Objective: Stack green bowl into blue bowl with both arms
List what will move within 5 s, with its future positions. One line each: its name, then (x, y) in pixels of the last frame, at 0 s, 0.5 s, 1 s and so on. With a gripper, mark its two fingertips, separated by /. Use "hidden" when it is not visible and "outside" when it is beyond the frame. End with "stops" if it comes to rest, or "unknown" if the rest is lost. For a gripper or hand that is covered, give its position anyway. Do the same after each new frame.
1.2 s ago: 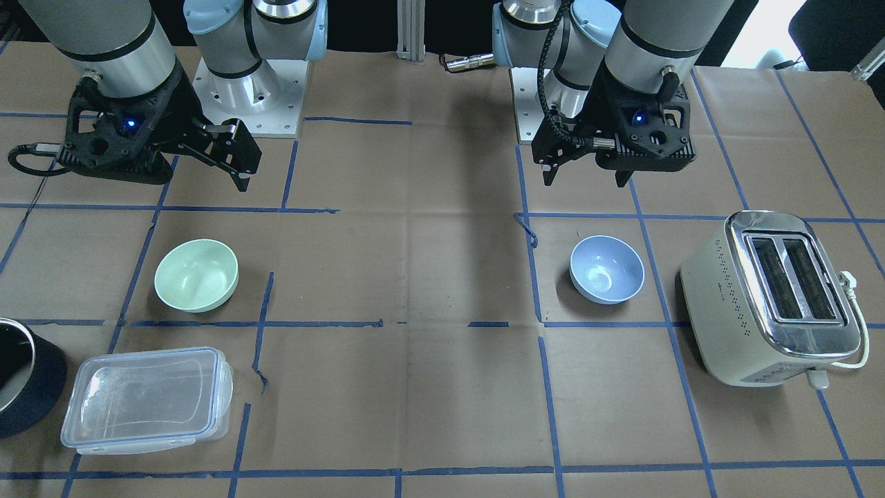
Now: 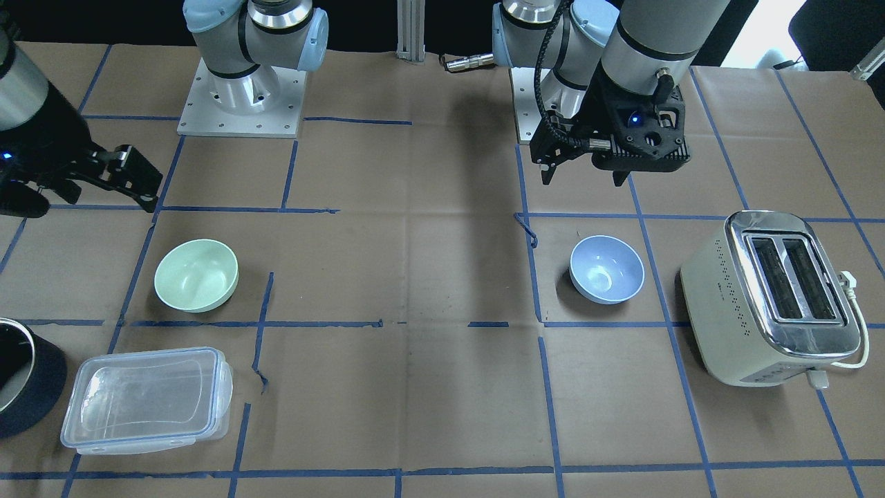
green bowl: (196, 275) (196, 275) (196, 275) (196, 275) (196, 275) (194, 274) (175, 264) (156, 254) (152, 245) (183, 236) (204, 234)
blue bowl: (607, 270) (607, 270) (607, 270) (607, 270) (607, 270) (600, 271) (534, 284) (469, 297) (421, 306) (410, 307) (405, 307)
robot's left gripper: (613, 182)/(548, 180) (617, 204)/(560, 199) (604, 241)/(555, 235) (596, 260)/(552, 256) (580, 265)/(557, 263) (568, 267)/(565, 267) (508, 283)/(505, 283) (415, 306)/(413, 306) (380, 303)/(377, 303) (379, 301)/(369, 301) (391, 289)/(339, 286)
robot's right gripper: (152, 206)/(81, 197) (105, 222)/(42, 216) (147, 242)/(93, 236) (175, 266)/(125, 261) (179, 277)/(131, 273) (170, 278)/(149, 276) (155, 277)/(153, 277) (124, 262)/(122, 261) (105, 239)/(102, 239) (139, 229)/(136, 229) (156, 229)/(153, 229)

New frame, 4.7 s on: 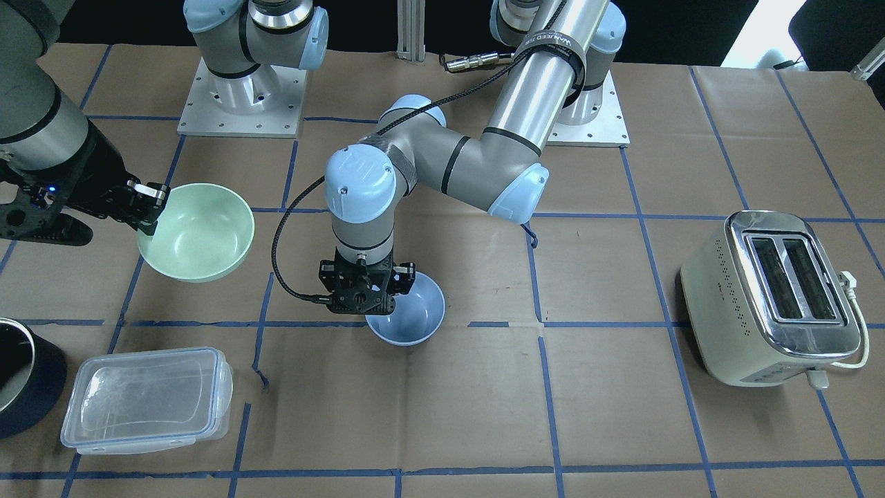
green bowl: (196, 232) (210, 236) (224, 239) (279, 253) (369, 276) (395, 289) (405, 299) stops
robot's left gripper: (387, 298)/(352, 297) (412, 276)/(352, 272) (491, 222)/(426, 221) (579, 189)/(513, 187) (615, 176)/(550, 172) (620, 181)/(554, 176) stops
robot's right gripper: (152, 229)/(149, 229) (157, 229)/(154, 229) (165, 231)/(162, 231) (227, 247)/(224, 246) (331, 266)/(328, 265) (358, 285)/(356, 284) (367, 288)/(365, 288) (379, 289)/(368, 286) (390, 288)/(344, 278) (339, 244)/(275, 235) (259, 200)/(190, 191)

